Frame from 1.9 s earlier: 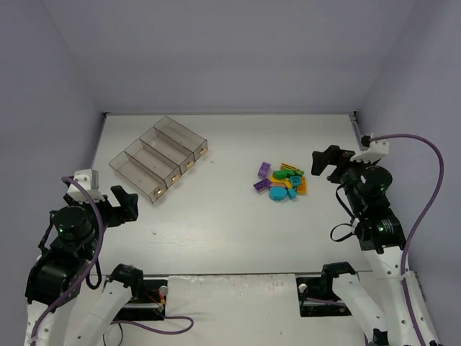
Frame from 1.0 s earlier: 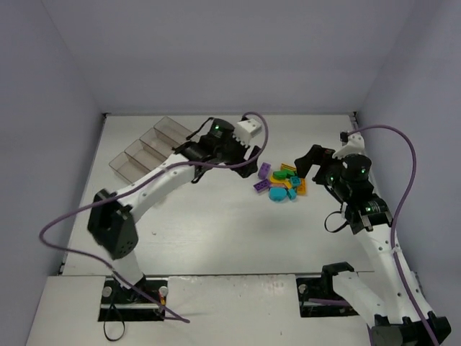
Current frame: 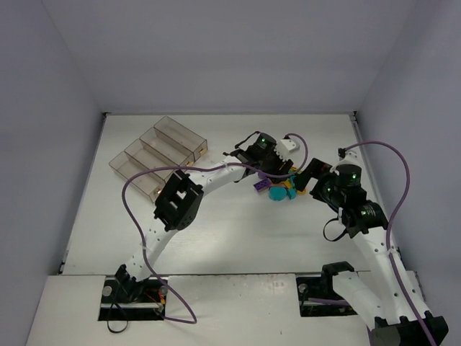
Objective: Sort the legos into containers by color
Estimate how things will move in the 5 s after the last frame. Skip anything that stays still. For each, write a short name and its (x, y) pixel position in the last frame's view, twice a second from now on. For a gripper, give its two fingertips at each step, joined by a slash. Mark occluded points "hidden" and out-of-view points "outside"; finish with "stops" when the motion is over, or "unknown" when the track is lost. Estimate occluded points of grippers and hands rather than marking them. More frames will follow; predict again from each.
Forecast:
robot's left gripper: (282, 171)/(288, 179) (280, 170)/(282, 172) (197, 129)/(200, 129) (132, 168)/(136, 167) (131, 175)/(142, 170) (161, 155)/(176, 152) (243, 163)/(255, 169) (257, 174)/(268, 182) (255, 181)/(265, 190) (255, 182)/(262, 189) (241, 183)/(245, 186)
robot's right gripper: (294, 179)/(315, 187) (295, 181)/(316, 189) (293, 184)/(315, 191) (293, 183)/(316, 190) (294, 183)/(316, 190) (296, 183)/(316, 190) (300, 185)/(315, 191) (301, 189)/(313, 194) (300, 187)/(314, 193) (297, 189)/(311, 195) (296, 190)/(310, 195)

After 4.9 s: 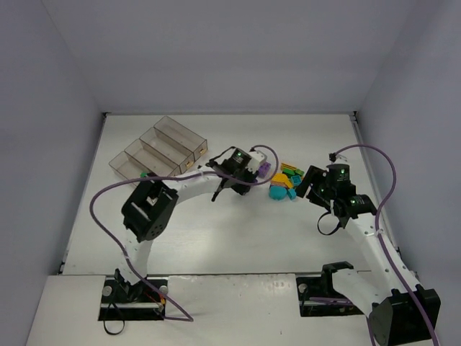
purple rounded lego with print: (264, 170) (264, 170) (264, 170) (264, 170) (264, 170) hidden hidden hidden hidden hidden (150, 162)
robot's left gripper: (244, 185)/(248, 188) (164, 150)/(170, 149) (159, 165)/(164, 163) (155, 169)/(166, 162) (189, 151)/(203, 149) (245, 159)/(259, 163) (261, 161)/(274, 167) (261, 167)/(265, 168) (203, 137)/(209, 136) (142, 151)/(147, 148) (143, 154)/(153, 148)

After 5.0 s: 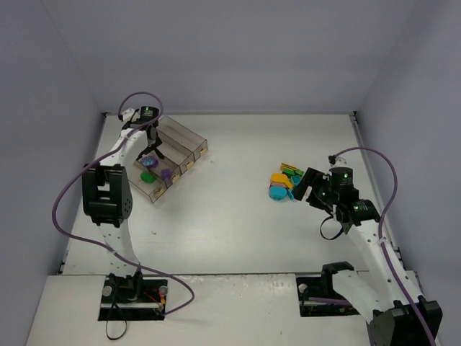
teal square lego: (295, 181) (295, 181) (295, 181) (295, 181) hidden hidden (282, 172) (265, 179) (259, 183) (257, 184) (249, 180)
robot's left gripper: (143, 154)/(152, 148) (185, 147)/(198, 145) (195, 169)/(210, 171) (187, 183)/(202, 187) (186, 184)/(201, 189) (186, 184)/(201, 189) (192, 183)/(206, 188) (221, 158)/(232, 158) (247, 179)/(257, 178) (257, 184)/(263, 183) (254, 181)/(256, 180)
robot's right gripper: (293, 192)/(309, 198) (297, 193)/(310, 198) (296, 190)/(306, 194) (294, 178)/(305, 181) (291, 180)/(303, 181) (290, 182)/(297, 182) (282, 176)/(288, 175) (261, 182)/(266, 178) (255, 187)/(260, 183) (254, 189)/(258, 185) (251, 190)/(264, 180)

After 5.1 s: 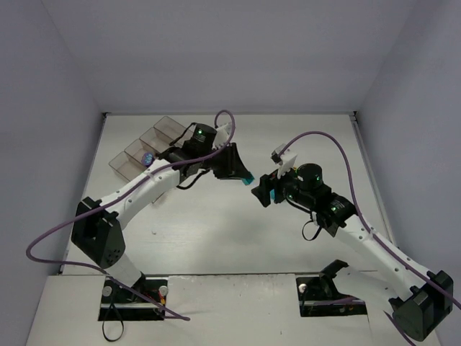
teal square lego: (247, 179) (180, 143) (174, 154) (172, 159) hidden hidden hidden hidden hidden (172, 159) (172, 159)
small teal lego: hidden hidden hidden hidden hidden (290, 193) (278, 187) (267, 184) (263, 188) (262, 189) (259, 189)
robot's left gripper: (247, 177)/(249, 176) (181, 141)/(184, 141) (176, 148)/(183, 148) (173, 145)/(185, 143) (187, 171)/(200, 171) (182, 178)/(196, 178) (189, 181)/(201, 181) (227, 174)/(240, 171) (254, 185)/(266, 179) (262, 191)/(272, 186) (266, 191)/(270, 189)
robot's right gripper: (251, 190)/(265, 180) (255, 195)/(269, 188) (267, 195)/(283, 193) (288, 196)/(299, 198) (289, 195)/(297, 196) (291, 192)/(295, 193) (286, 182)/(291, 182) (266, 186)/(270, 183) (261, 190)/(265, 186) stops

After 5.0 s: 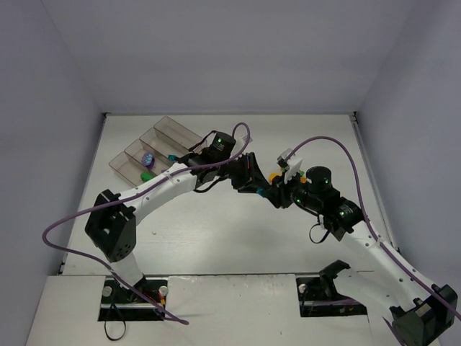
small teal lego: (261, 190) (217, 166) (182, 155) (182, 158) hidden (184, 160) (184, 160) (184, 160) hidden (184, 160) hidden
orange flat rectangular lego: (301, 185) hidden hidden (301, 185) (301, 185) (301, 185) (301, 185) (300, 181) (296, 168) (275, 172) (263, 179)
robot's left gripper: (266, 191)/(270, 189) (223, 169)/(228, 167) (176, 145)/(181, 144) (169, 147)/(181, 146) (171, 148)/(186, 147) (171, 165)/(186, 164) (172, 170)/(187, 169) (173, 171)/(188, 170) (183, 172)/(196, 171) (225, 158)/(238, 157) (252, 174)/(265, 174)
robot's right gripper: (262, 191)/(266, 188) (261, 190)/(274, 182) (262, 191)/(276, 186) (279, 184)/(295, 182) (301, 180)/(311, 183) (298, 186)/(306, 188) (296, 185)/(305, 187) (297, 187)/(303, 188) (299, 180)/(304, 180) (273, 179)/(278, 177) (261, 184)/(266, 181)

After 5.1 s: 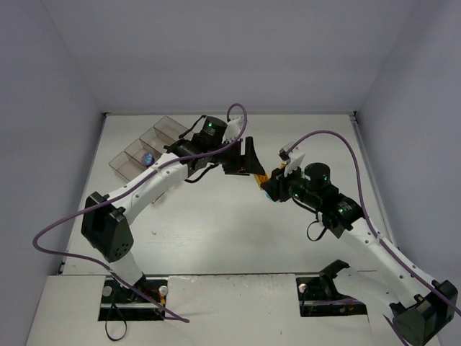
orange flat rectangular lego: (261, 180) (261, 180) (211, 134) (187, 134) (185, 142) stops
small green lego: hidden hidden hidden hidden hidden hidden hidden (299, 172) hidden hidden (259, 165)
robot's left gripper: (254, 175)/(265, 174) (259, 176)/(261, 176) (208, 128)/(210, 128) (186, 130)/(188, 130) (179, 133)/(192, 132) (175, 142)/(191, 140) (168, 191)/(185, 190) (168, 194)/(185, 193) (167, 197)/(185, 196) (168, 198)/(185, 197) (191, 184)/(205, 183)
robot's right gripper: (261, 184)/(266, 181) (259, 186)/(265, 182) (257, 189)/(270, 182) (261, 191)/(276, 185) (270, 186)/(284, 184) (285, 173)/(298, 176) (295, 173)/(307, 178) (299, 169)/(308, 173) (296, 171)/(304, 175) (299, 175)/(304, 176) (260, 167)/(265, 163)

